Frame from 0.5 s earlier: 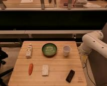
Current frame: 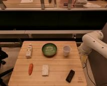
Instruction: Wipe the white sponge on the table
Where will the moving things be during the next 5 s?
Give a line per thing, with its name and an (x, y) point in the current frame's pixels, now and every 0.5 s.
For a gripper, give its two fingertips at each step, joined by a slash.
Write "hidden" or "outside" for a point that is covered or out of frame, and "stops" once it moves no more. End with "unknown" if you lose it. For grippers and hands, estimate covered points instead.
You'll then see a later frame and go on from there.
robot gripper: (83, 65)/(80, 58) (81, 65)/(76, 58) (78, 66)/(73, 59) (76, 66)/(69, 60) (73, 67)/(66, 61) (71, 68)/(62, 61) (68, 68)/(58, 62) (66, 69)/(55, 63) (63, 70)/(51, 64) (61, 70)/(48, 64) (60, 71)/(46, 65)

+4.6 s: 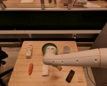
robot gripper: (61, 70)/(47, 64) (60, 71)/(46, 65) (60, 71)/(46, 65) (59, 72)/(46, 66) (59, 72)/(45, 66) (58, 72)/(45, 67) (58, 73)/(44, 67) (57, 73)/(44, 68) (57, 73)/(43, 68) (56, 74)/(43, 68) (56, 74)/(43, 69)

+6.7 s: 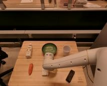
white sponge: (45, 70) (45, 70) (45, 70) (45, 70) (45, 70) (47, 72) (49, 71) (50, 71) (51, 70) (52, 69) (53, 68)
robot gripper: (55, 73)/(43, 68) (55, 73)/(43, 68) (55, 73)/(43, 68) (53, 72)/(42, 68) (50, 71)/(42, 69) (51, 71)/(44, 70) (52, 70)/(45, 70) (53, 70)/(46, 70) (55, 69)/(48, 69) (56, 68)/(49, 69) (56, 67)/(50, 68)

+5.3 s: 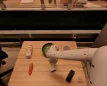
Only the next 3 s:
white sponge: (52, 67) (53, 67) (54, 66) (55, 66) (57, 66) (59, 65) (60, 65)
robot gripper: (56, 65)/(49, 67) (57, 65)/(50, 66) (58, 65)/(51, 66) (59, 64)/(52, 66) (60, 64)/(54, 66) (62, 63)/(56, 65) (63, 63)/(57, 65)

